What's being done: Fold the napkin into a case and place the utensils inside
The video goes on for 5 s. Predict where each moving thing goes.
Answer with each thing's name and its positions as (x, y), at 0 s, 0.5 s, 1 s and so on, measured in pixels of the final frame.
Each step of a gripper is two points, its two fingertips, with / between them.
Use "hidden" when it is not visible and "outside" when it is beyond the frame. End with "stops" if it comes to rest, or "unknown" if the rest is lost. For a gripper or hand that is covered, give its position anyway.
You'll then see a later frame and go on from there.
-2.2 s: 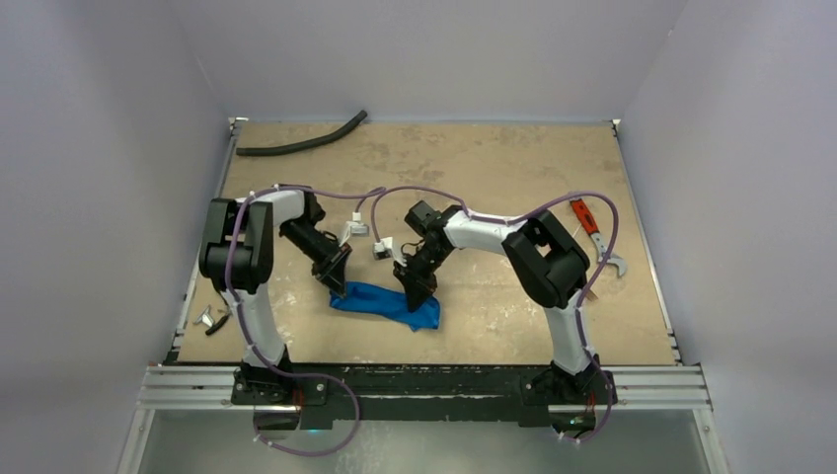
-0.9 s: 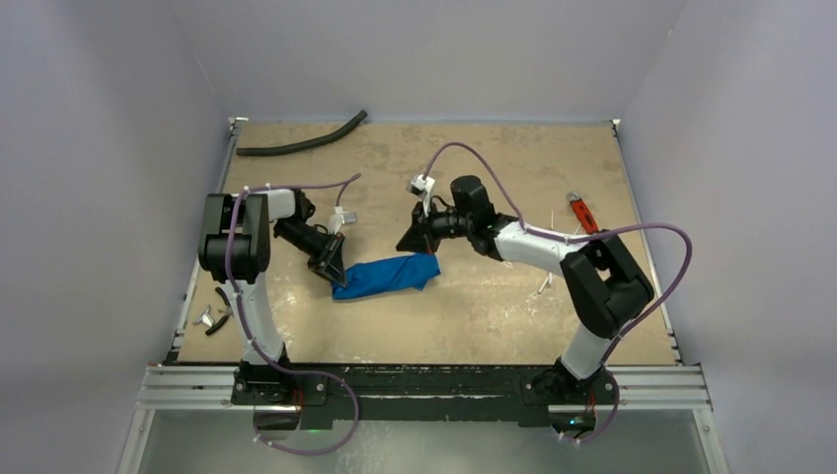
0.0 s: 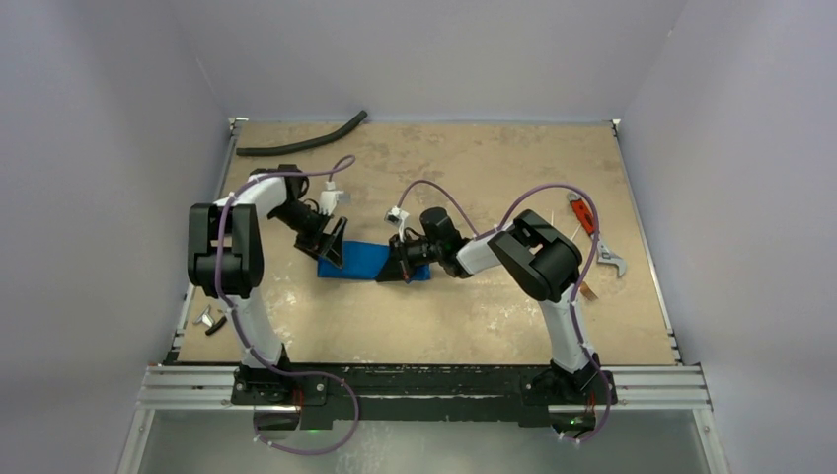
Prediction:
left gripper: (323, 261)/(341, 266) (328, 257)/(343, 259) (324, 258)/(335, 257) (335, 268)/(343, 266) (332, 248)/(346, 251) (299, 207)/(312, 202) (296, 203)/(310, 198) (298, 203)/(312, 198) (301, 204)/(315, 199) stops
right gripper: (375, 279)/(379, 282) (372, 277)/(376, 279) (388, 237)/(392, 240) (457, 212)/(470, 220) (519, 218)/(537, 227) (541, 228)/(557, 238) (540, 240)/(553, 252) (528, 242)/(542, 251) (525, 230)/(541, 239) (527, 229)/(543, 237) (532, 223)/(546, 232)

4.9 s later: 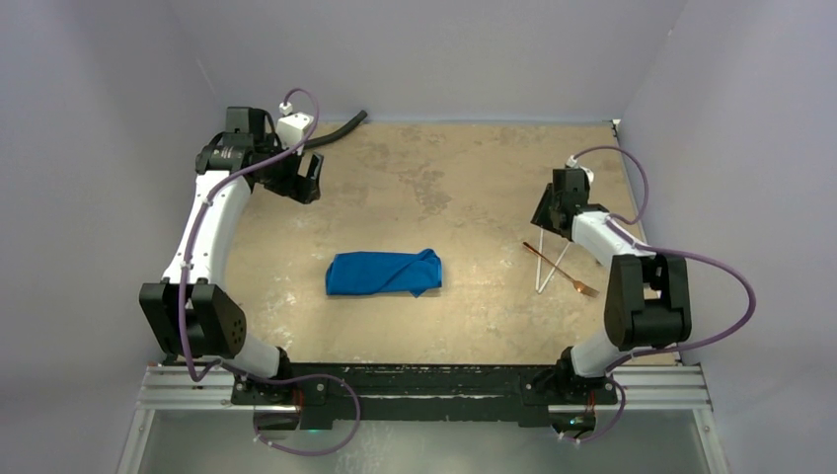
white chopstick: (539, 254) (536, 252) (495, 209) (442, 186) (421, 180) (410, 202) (406, 210) (402, 215) (400, 215) (399, 215) (407, 228)
left gripper: (303, 204)/(319, 199) (307, 201)/(323, 195) (368, 217)/(386, 214) (403, 219)/(429, 218) (400, 215)/(416, 214) (376, 232)/(393, 230) (372, 238)/(389, 235) (369, 240)/(386, 237) (366, 240)/(385, 237) (365, 241)/(383, 238) (362, 246)/(384, 244)
right gripper: (532, 221)/(547, 230) (532, 231)/(544, 238) (501, 192)/(507, 197) (447, 166)/(451, 171) (429, 165)/(433, 170) (435, 179)/(443, 187) (432, 189)/(439, 195) (428, 197)/(433, 201) (426, 199)/(434, 205) (421, 190)/(427, 196) (432, 202)/(438, 207)

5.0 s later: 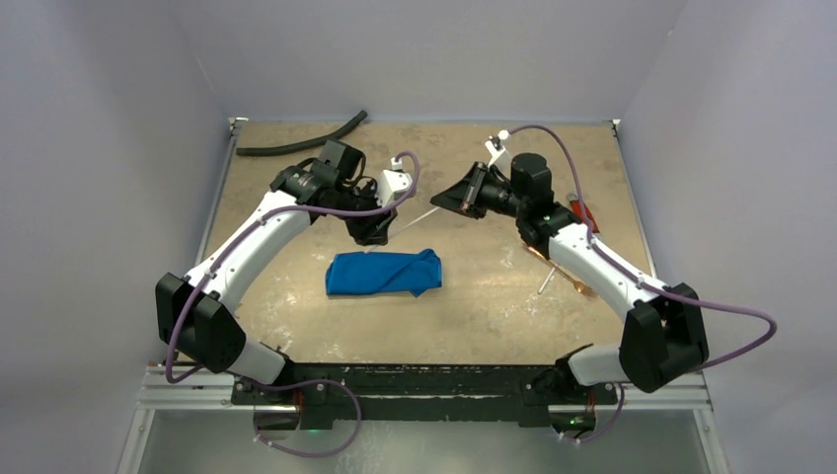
white chopstick: (405, 227) (424, 245) (443, 264) (442, 265) (440, 263) (435, 264) (425, 267) (416, 266) (408, 266) (401, 266) (400, 265)
left gripper: (364, 245)/(386, 244) (347, 256)/(362, 255) (330, 267)/(338, 266) (329, 269)/(336, 268) (328, 272)/(334, 270) stops
right gripper: (430, 200)/(437, 206) (450, 223)/(456, 229) (471, 246)/(476, 252) (470, 249)/(476, 256) (467, 249)/(473, 256) (461, 251)/(467, 259) (450, 255)/(455, 263) (440, 254)/(445, 262) (431, 255)/(436, 263) (423, 254)/(429, 262) (413, 246)/(429, 259)

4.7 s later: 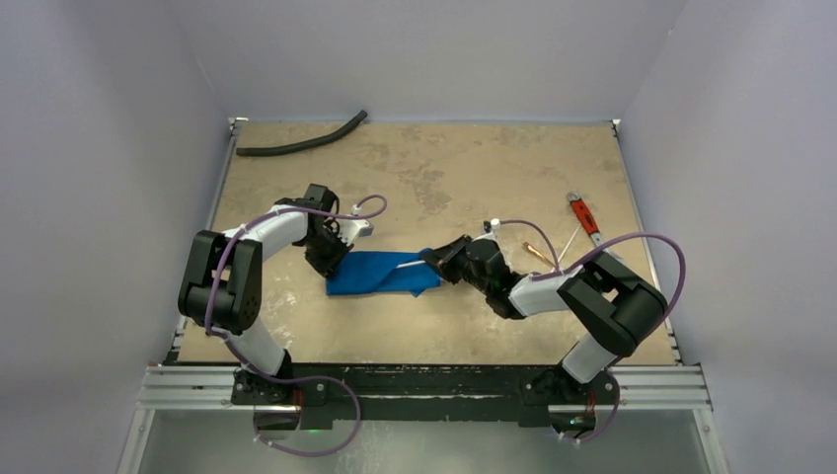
white chopstick: (558, 261) (558, 261) (558, 261) (558, 261) (558, 261) (558, 261) (558, 261) (557, 260) (548, 255) (533, 240) (517, 226)
left gripper: (327, 278)/(333, 275) (326, 279)/(332, 276) (326, 280)/(332, 277) (326, 280)/(332, 278) (326, 280)/(332, 278) (326, 280)/(332, 278) (326, 277)/(334, 275) (325, 259)/(336, 258) (320, 230)/(331, 231) (349, 229)/(361, 228) (378, 228)/(390, 225)
right gripper: (420, 254)/(426, 262) (410, 242)/(430, 257) (425, 250)/(442, 263) (427, 258)/(442, 269) (420, 264)/(435, 273) (430, 256)/(445, 265) (494, 219)/(510, 230) (549, 227)/(563, 240) (554, 226)/(566, 239) (544, 218)/(557, 232) (534, 210)/(548, 225)

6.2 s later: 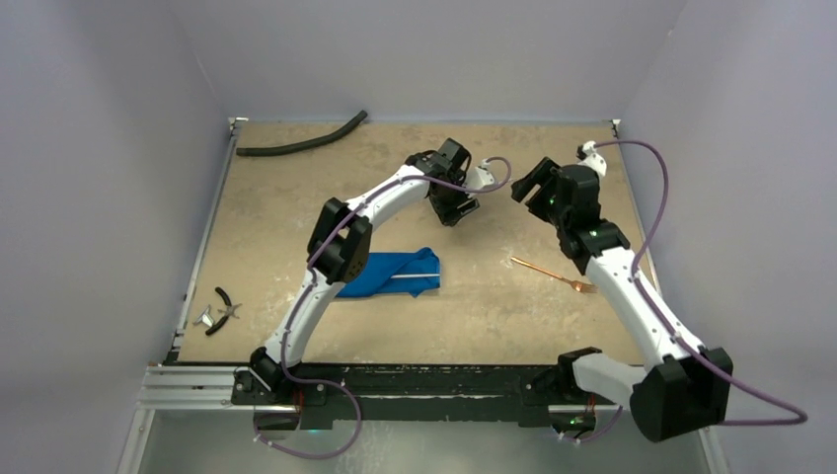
white chopstick: (479, 191) (479, 191) (477, 192) (471, 192) (452, 185) (446, 197) (445, 203) (446, 204) (450, 214) (456, 245) (454, 263)
left gripper: (449, 225)/(462, 219) (443, 210)/(454, 207) (438, 207)/(447, 206) (429, 208)/(436, 208) (409, 206)/(415, 206) (404, 216)/(411, 216) (404, 223)/(411, 222) (404, 227)/(411, 226) (389, 234)/(399, 235) (357, 247)/(370, 248) (338, 257)/(348, 258)
right gripper: (511, 190)/(527, 207) (514, 208)/(532, 226) (514, 212)/(532, 231) (509, 209)/(528, 228) (482, 197)/(503, 216) (473, 186)/(488, 205) (469, 184)/(479, 198) (467, 182)/(476, 192) (476, 185)/(483, 194) (484, 211)/(491, 220) (481, 231)/(488, 240)

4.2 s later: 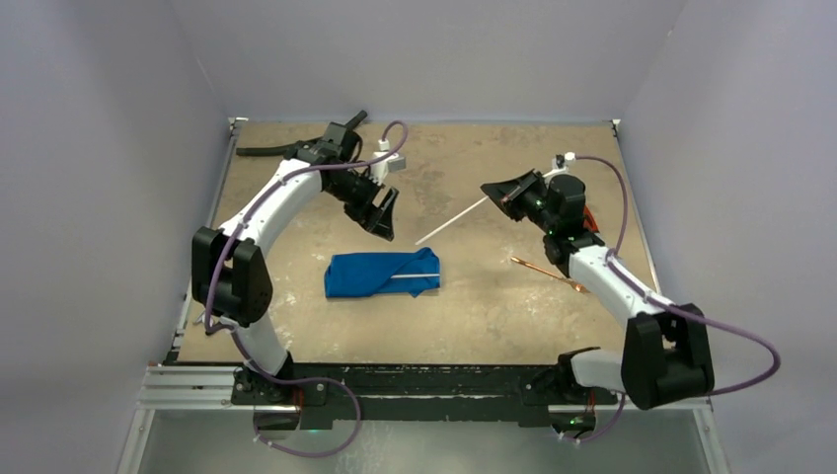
white chopstick: (452, 220) (459, 260) (451, 263) (449, 253) (423, 245) (400, 241) (392, 240) (389, 240) stops
left gripper: (379, 238)/(392, 240) (344, 252)/(356, 253) (335, 260)/(345, 261) (337, 246)/(349, 248) (366, 243)/(381, 245) (381, 250)/(394, 250) (372, 254)/(383, 253) (366, 255)/(376, 254) stops
right gripper: (481, 187)/(488, 196) (485, 226)/(493, 235) (478, 232)/(485, 241) (478, 225)/(485, 235) (450, 213)/(457, 222) (428, 204)/(434, 214) (429, 208)/(438, 215) (427, 229)/(436, 233) (426, 224)/(432, 228) stops

